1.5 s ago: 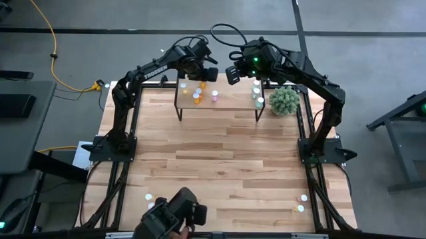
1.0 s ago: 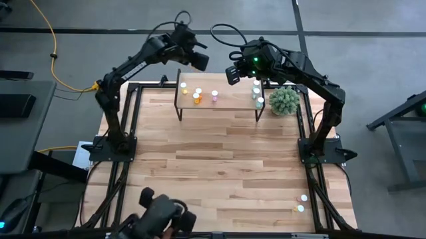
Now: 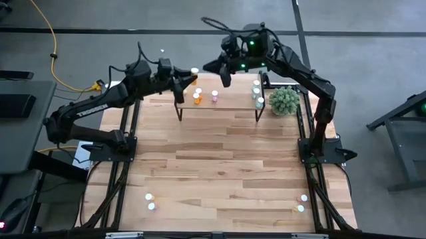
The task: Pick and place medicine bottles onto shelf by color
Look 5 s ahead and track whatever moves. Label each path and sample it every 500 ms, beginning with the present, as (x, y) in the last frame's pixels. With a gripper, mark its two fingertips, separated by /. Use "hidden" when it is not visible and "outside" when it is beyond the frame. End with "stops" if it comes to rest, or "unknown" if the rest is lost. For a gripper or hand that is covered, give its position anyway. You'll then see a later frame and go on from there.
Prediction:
robot's left gripper: (195, 72)/(197, 75) (198, 78)/(199, 82) (196, 75)/(199, 79) (197, 72)/(199, 77) (197, 72)/(200, 77) (197, 72)/(200, 77) (193, 69)/(199, 80) (169, 69)/(176, 79) (150, 65)/(157, 74) stops
robot's right gripper: (203, 69)/(204, 68) (193, 84)/(196, 73) (194, 82)/(196, 74) (194, 79)/(197, 72) (194, 79)/(196, 72) (195, 77)/(196, 73) (196, 75)/(197, 71) (196, 72)/(198, 68) (195, 81)/(197, 77) (198, 81)/(201, 78) (198, 82)/(201, 79)

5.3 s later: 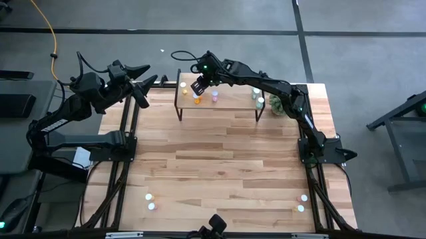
robot's left gripper: (150, 65)/(157, 74) (150, 65)/(157, 74) (150, 65)/(157, 74) (150, 65)/(157, 74) (150, 65)/(157, 74) (150, 65)/(157, 74) (156, 86)/(158, 96) (160, 102)/(159, 112) (159, 145)/(156, 156) (147, 176)/(140, 187) (150, 193)/(141, 202)
robot's right gripper: (198, 81)/(201, 79) (197, 82)/(200, 79) (197, 82)/(201, 79) (195, 84)/(203, 78) (193, 82)/(202, 76) (197, 79)/(204, 71) (208, 110)/(213, 100) (213, 116)/(217, 104) (221, 121)/(225, 108) (224, 123)/(228, 111) (224, 122)/(228, 110)

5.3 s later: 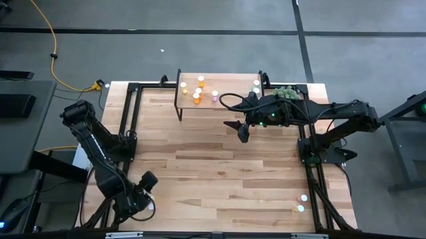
robot's left gripper: (150, 194)/(141, 203) (154, 193)/(146, 202) (154, 195)/(146, 204) (153, 196)/(148, 202) (151, 195)/(147, 199) (156, 165)/(153, 171) (175, 103)/(176, 108) (182, 94)/(184, 98) (183, 92)/(185, 96) (183, 92)/(185, 97) (180, 89)/(184, 99)

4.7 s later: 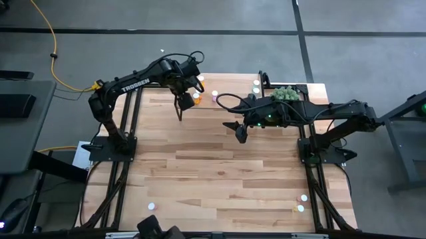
robot's left gripper: (182, 91)/(186, 99) (179, 88)/(184, 98) (168, 92)/(168, 104) (162, 107)/(161, 118) (166, 110)/(166, 124) (167, 110)/(168, 123) stops
robot's right gripper: (223, 123)/(227, 111) (223, 123)/(227, 111) (223, 123)/(227, 112) (222, 123)/(226, 111) (222, 132)/(225, 123) (269, 205)/(280, 199) (291, 212)/(304, 208) (293, 212)/(305, 208) (295, 210)/(305, 207) (295, 210)/(304, 207) (297, 213)/(302, 212)

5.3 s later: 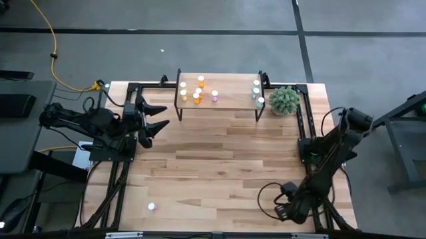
yellow bottle with white cap: hidden hidden (214, 142) (206, 143) (204, 143) (204, 143) (204, 144) (210, 149) (227, 161) hidden (225, 155)
robot's left gripper: (167, 108)/(169, 121) (170, 111)/(171, 123) (186, 131)/(186, 145) (200, 136)/(200, 150) (205, 140)/(205, 153) (205, 140)/(205, 150) (205, 141)/(205, 148) (204, 142)/(205, 148) (202, 143)/(202, 148) (201, 138)/(202, 143) (182, 111)/(183, 120)
robot's right gripper: (290, 215)/(294, 214) (238, 174)/(240, 173) (220, 146)/(221, 143) (207, 146)/(208, 142) (206, 147)/(207, 142) (206, 146)/(206, 142) (206, 147)/(206, 142) (207, 149)/(208, 138) (232, 162)/(233, 152) (234, 162)/(232, 153) (231, 155)/(226, 147)

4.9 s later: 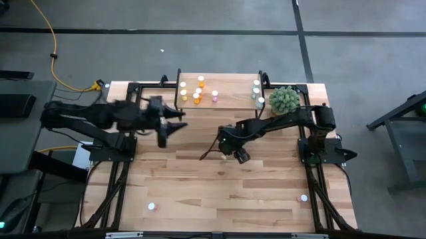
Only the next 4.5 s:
yellow bottle with white cap: (225, 155) hidden (223, 154) (215, 155) (202, 148) (194, 137) (190, 126) (187, 118) stops
robot's left gripper: (187, 115)/(189, 125) (179, 105)/(182, 114) (183, 107)/(186, 116) (170, 101)/(173, 111) (171, 108)/(173, 118) (175, 111)/(178, 120) (181, 109)/(184, 119) (190, 111)/(192, 123) (188, 108)/(190, 118) (189, 111)/(190, 117)
robot's right gripper: (231, 154)/(227, 146) (230, 156)/(225, 149) (230, 155)/(228, 152) (225, 160)/(224, 156) (202, 153)/(203, 149) (192, 135)/(192, 131) (188, 123)/(189, 118) stops

